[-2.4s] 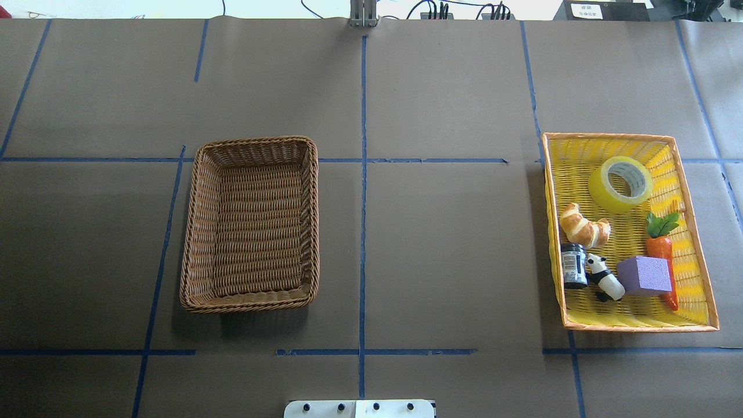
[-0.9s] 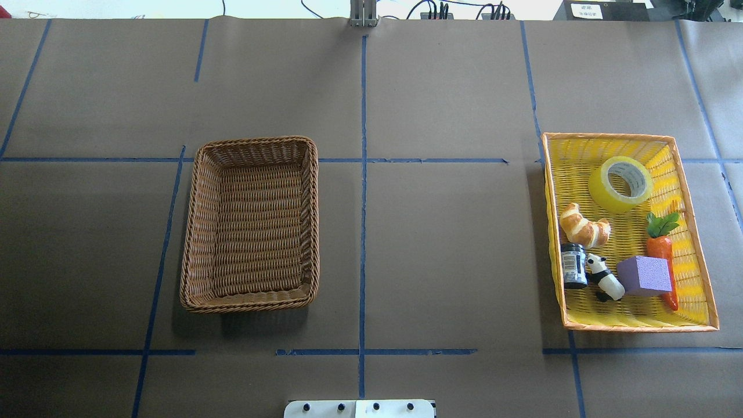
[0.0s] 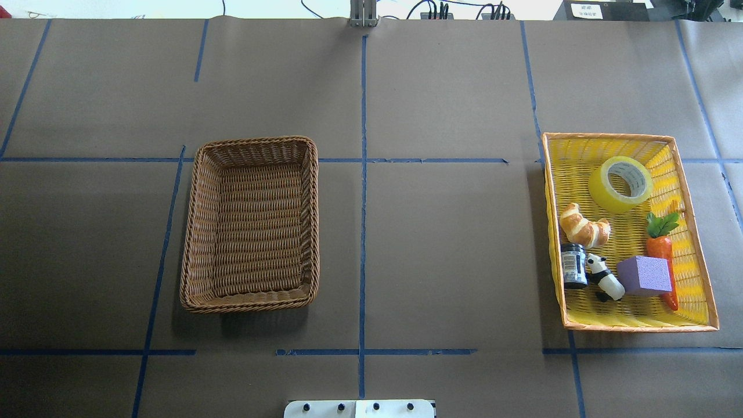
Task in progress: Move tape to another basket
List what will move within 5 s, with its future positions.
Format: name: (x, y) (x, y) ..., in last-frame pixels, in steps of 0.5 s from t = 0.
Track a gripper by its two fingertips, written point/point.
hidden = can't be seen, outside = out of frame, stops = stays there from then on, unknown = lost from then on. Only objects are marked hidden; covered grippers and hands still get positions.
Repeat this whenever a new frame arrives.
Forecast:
yellow tape roll: (621, 183) (621, 183) (621, 183) (621, 183) (621, 183) (621, 183) (621, 183) (624, 171) (627, 159) (630, 147) (555, 146)
robot's right gripper: outside (681, 154)/(724, 157) (638, 170)/(680, 171) (622, 174)/(663, 175) (622, 179)/(663, 180) (619, 185)/(660, 185) (620, 188)/(659, 188) (629, 192)/(647, 192) (637, 185)/(645, 185) (642, 156)/(650, 156) (568, 156)/(576, 159)

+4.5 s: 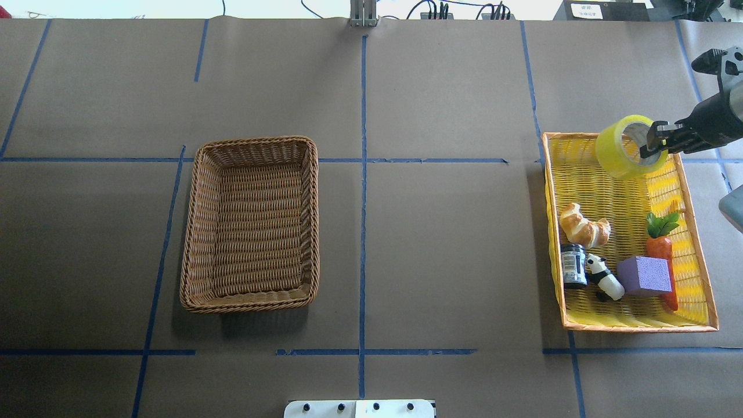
yellow tape roll: (630, 146) (548, 146) (482, 155) (423, 191) (385, 231) (356, 285) (330, 301) (327, 301) (319, 303) (312, 305) (308, 304)
robot's left gripper: outside outside (8, 159)/(45, 148) (113, 179)/(141, 152) (180, 212)/(191, 175) (236, 230)/(235, 184) (278, 259)/(267, 209) (300, 281)/(289, 228) (316, 295)/(308, 240) (320, 296)/(313, 246) (326, 283)/(324, 268)
robot's right gripper: (639, 155)/(648, 156) (561, 157)/(569, 160) (493, 169)/(501, 174) (432, 205)/(439, 210) (391, 241)/(396, 247) (361, 295)/(366, 300) (333, 311)/(338, 316) (330, 311)/(335, 316) (318, 310)/(324, 315) (314, 314)/(319, 318) (311, 312)/(323, 323)

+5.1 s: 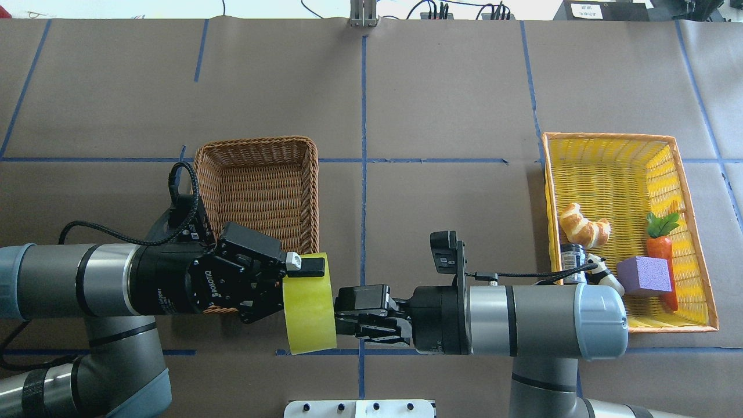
yellow tape roll: (308, 303) (304, 304) (291, 297) (276, 266) (264, 243) (254, 231) (244, 219) (245, 221) (250, 226) stops
robot's left gripper: (325, 279)/(324, 273) (321, 278)/(321, 277) (307, 278)/(307, 277) (298, 240)/(298, 239) (287, 221)/(287, 221) (271, 215)/(271, 215) (268, 212)/(269, 212) (273, 225)/(273, 225) (258, 227)/(284, 223) (201, 195)/(247, 195) (87, 161)/(132, 165)
robot's right gripper: (311, 310)/(326, 324) (314, 304)/(337, 327) (324, 279)/(347, 303) (367, 200)/(399, 225) (429, 163)/(469, 181) (491, 147)/(536, 154) (548, 135)/(596, 129) (590, 130)/(638, 122) (594, 132)/(642, 124) (636, 136)/(681, 126) (740, 164)/outside

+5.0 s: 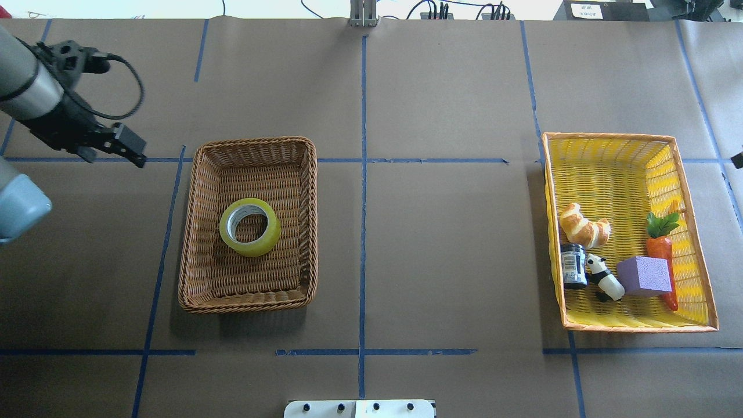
robot's left gripper: (97, 162)/(142, 167) outside outside outside outside outside outside stops
robot's right gripper: (732, 163)/outside outside outside outside outside outside outside outside stops

